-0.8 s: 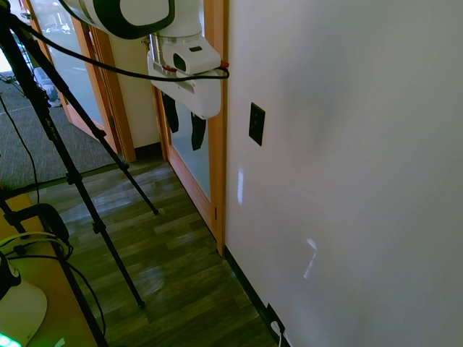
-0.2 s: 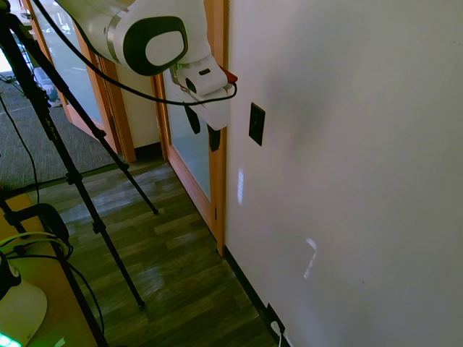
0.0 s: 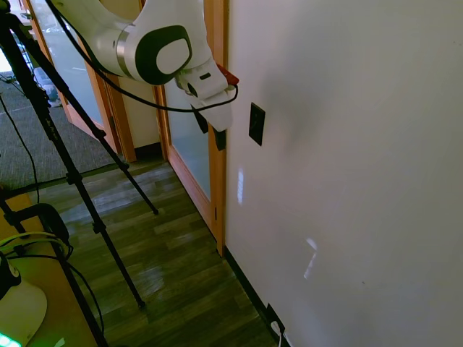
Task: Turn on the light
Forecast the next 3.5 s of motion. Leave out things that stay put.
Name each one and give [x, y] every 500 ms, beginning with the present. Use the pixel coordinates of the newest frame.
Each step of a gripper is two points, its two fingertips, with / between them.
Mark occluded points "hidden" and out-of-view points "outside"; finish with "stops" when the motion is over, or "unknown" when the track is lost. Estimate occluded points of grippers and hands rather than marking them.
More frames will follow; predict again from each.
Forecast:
robot gripper: [205, 132]/[221, 150] [227, 126]/[241, 141] [242, 125]/[254, 139] [247, 127]/[257, 137] [250, 129]/[255, 134] [253, 128]/[255, 130] [255, 119]/[257, 120] [256, 122]/[258, 124]

